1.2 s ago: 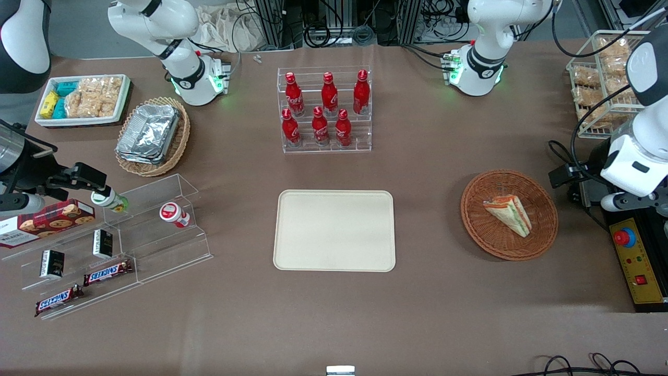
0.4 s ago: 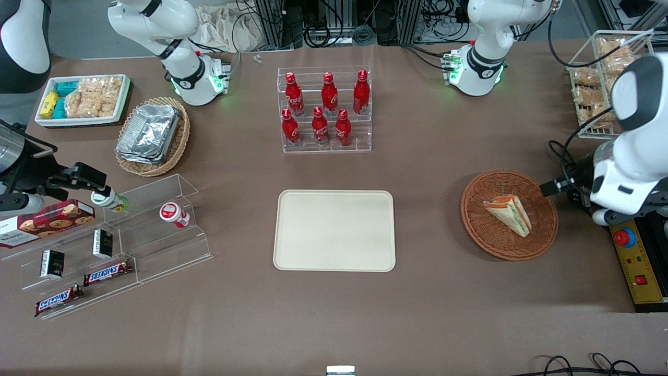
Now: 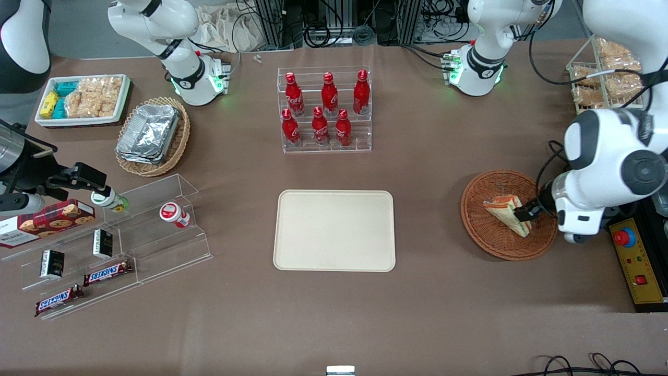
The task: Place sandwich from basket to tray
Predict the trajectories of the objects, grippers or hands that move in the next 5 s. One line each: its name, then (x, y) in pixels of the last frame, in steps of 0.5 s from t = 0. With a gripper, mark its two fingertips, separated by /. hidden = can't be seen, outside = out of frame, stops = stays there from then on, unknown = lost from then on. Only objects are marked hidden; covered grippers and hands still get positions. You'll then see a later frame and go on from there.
wrapped triangular sandwich: (509, 214) (509, 214) (509, 214) (510, 214) (510, 214) (511, 213) (517, 212) (529, 209) (485, 212) (397, 220) hidden
gripper: (522, 212)/(546, 192) (513, 214)/(533, 194) (515, 217)/(533, 196) (512, 217)/(529, 195) (508, 217)/(524, 196) (505, 216)/(518, 198) (512, 212)/(516, 206) (534, 206)/(538, 203) (487, 194)/(493, 192) (393, 206)/(399, 206) (370, 216)/(375, 216)

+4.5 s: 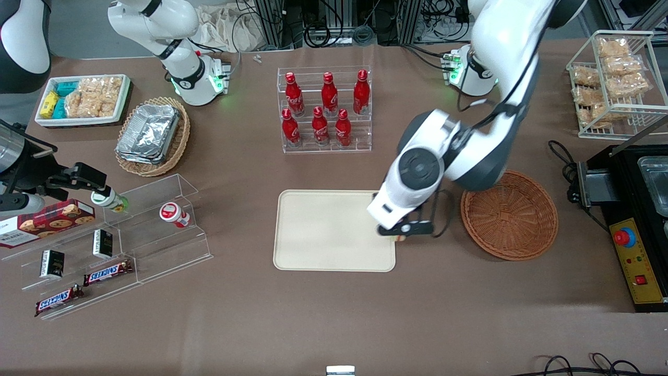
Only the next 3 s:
wrapped triangular sandwich: (397, 220) hidden hidden hidden (369, 227) stops
gripper: (393, 206)/(399, 206) (370, 216)/(375, 216) (368, 219)/(377, 219) (358, 226)/(386, 226) (411, 234)/(445, 228) (493, 222)/(531, 212) (533, 202)/(571, 194)

